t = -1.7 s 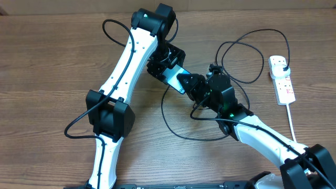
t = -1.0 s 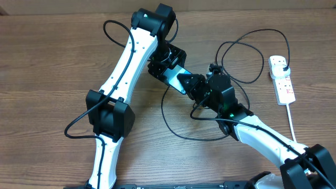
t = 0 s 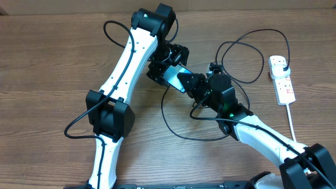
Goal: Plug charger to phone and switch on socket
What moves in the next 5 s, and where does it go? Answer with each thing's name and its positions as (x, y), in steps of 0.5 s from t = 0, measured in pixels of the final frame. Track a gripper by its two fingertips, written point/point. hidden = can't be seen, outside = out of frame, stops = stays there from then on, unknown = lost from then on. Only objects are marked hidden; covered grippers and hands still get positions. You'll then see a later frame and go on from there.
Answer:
blue-screen smartphone: (177, 77) (181, 73) (196, 66) (204, 54) (200, 38) (191, 33) (185, 32) (184, 30) (183, 29) (182, 31) (163, 42)
robot's left gripper: (168, 85)/(185, 65) (170, 78)/(193, 64) (173, 63)/(191, 54) (168, 50)/(177, 36) (174, 34)/(179, 17) (180, 30)/(185, 14) (185, 29)/(189, 21) (186, 28)/(188, 24) (186, 26)/(187, 25) (185, 27)/(185, 27) (161, 38)/(161, 38)
robot's right gripper: (179, 75)/(180, 76) (185, 73)/(186, 73) (198, 73)/(198, 73) (212, 57)/(212, 57) (205, 44)/(205, 44) (192, 34)/(192, 34) (189, 37)/(189, 37) (188, 36)/(188, 36) (188, 35)/(188, 36) (187, 35)/(184, 43) (182, 57)/(187, 71)

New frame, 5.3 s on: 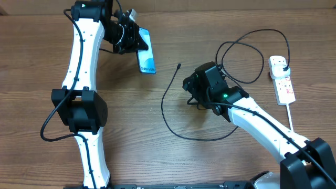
blue-screen smartphone: (145, 50) (136, 42) stops
black charging cable plug: (179, 66) (179, 66) (179, 66) (179, 66) (179, 66) (179, 66) (179, 66) (178, 69) (179, 71) stops
robot's left gripper: (147, 49)/(147, 48) (138, 38)/(138, 37) stops
robot's right gripper: (186, 83)/(198, 93) (187, 86)/(198, 90) (180, 56)/(188, 60) (177, 65)/(182, 69) (176, 63)/(179, 66) (176, 68)/(180, 71) (176, 69)/(180, 72) (179, 71)/(179, 71) (181, 76)/(181, 76) (181, 74)/(181, 74) (181, 80)/(181, 80)

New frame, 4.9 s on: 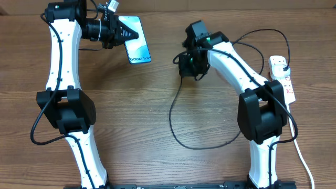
blue-screen smartphone: (135, 40) (135, 39) (136, 39) (136, 38) (138, 38) (142, 39) (132, 39) (122, 38) stops
black charging cable plug: (182, 71) (172, 75) (163, 79) (154, 82) (149, 81) (152, 79) (156, 78) stops
robot's left gripper: (137, 36)/(137, 35) (137, 36)/(137, 36) (137, 36)/(137, 36) (139, 34)/(139, 34) (141, 33)/(141, 33) (146, 35)/(146, 35) (139, 33)/(139, 33) (123, 33)/(123, 33) stops
robot's right gripper: (182, 75)/(182, 75) (175, 84)/(175, 84) (171, 74)/(171, 74) (156, 91)/(156, 91) (150, 89)/(150, 89) (154, 80)/(154, 80) (161, 81)/(161, 81) (156, 79)/(160, 80) (157, 82)/(162, 84) (156, 83)/(161, 85) (151, 85)/(155, 86)

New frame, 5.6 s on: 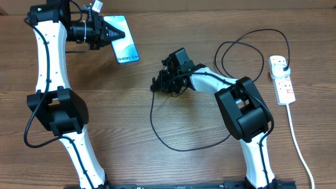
blue-screen smartphone: (121, 39) (123, 40) (126, 40) (144, 39) (153, 40) (156, 41) (159, 42) stops
black charging cable plug: (154, 81) (160, 75) (167, 77) (162, 83) (160, 80) (161, 77) stops
robot's left gripper: (124, 35)/(124, 35) (126, 37)/(126, 37) (128, 35)/(128, 34) (149, 32)/(149, 32) (156, 34)/(156, 34) (161, 36)/(161, 36) (161, 36)/(161, 36) (165, 37)/(165, 37) stops
robot's right gripper: (153, 88)/(153, 88) (159, 80)/(159, 80) (167, 91)/(167, 91) (160, 99)/(160, 99) (159, 94)/(159, 94) (159, 90)/(159, 90) stops

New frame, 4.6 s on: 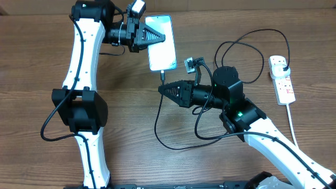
blue-screen smartphone: (161, 43) (161, 43) (161, 44) (162, 44) (163, 44) (164, 44) (166, 45) (168, 47) (169, 48) stops
black charging cable plug: (163, 75) (162, 76) (164, 75) (165, 75) (166, 75) (166, 75) (168, 76) (169, 77) (170, 79) (171, 80) (169, 81)
robot's left gripper: (165, 37)/(165, 37) (164, 38)/(164, 38) (164, 38)/(164, 38) (164, 38)/(164, 38) (167, 39)/(167, 39) (167, 39)/(167, 39) (171, 41)/(171, 41) (171, 41)/(171, 41) (174, 45)/(174, 44) stops
robot's right gripper: (161, 88)/(161, 88) (161, 88)/(161, 88) (164, 87)/(164, 87) (164, 86)/(164, 86) (163, 87)/(163, 87) (165, 86)/(165, 86) (166, 86)/(166, 86) (167, 84)/(167, 84) (169, 86)/(169, 86) (169, 86)/(169, 86) (172, 80)/(175, 80)

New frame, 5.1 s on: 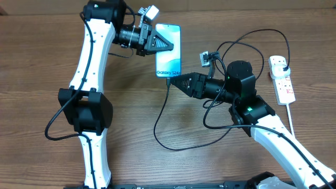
blue-screen smartphone: (168, 51) (154, 57) (153, 60) (154, 72) (154, 75) (152, 77) stops
black charging cable plug: (169, 82) (153, 86) (153, 86) (154, 95) (153, 97) (151, 98) stops
robot's left gripper: (171, 46)/(171, 46) (158, 53)/(158, 53) (157, 57)/(157, 57) (158, 72)/(158, 72) (157, 73)/(157, 73) (151, 76)/(157, 73) (148, 76)/(157, 73) (140, 76)/(150, 74) (128, 66)/(139, 65) (99, 29)/(129, 29) (98, 34)/(129, 33)
robot's right gripper: (172, 80)/(176, 80) (173, 84)/(179, 85) (178, 96)/(186, 99) (179, 98)/(187, 101) (179, 97)/(188, 101) (179, 97)/(188, 101) (180, 99)/(188, 102) (180, 101)/(189, 104) (184, 111)/(194, 113) (214, 104)/(220, 107) (286, 75)/(286, 75)

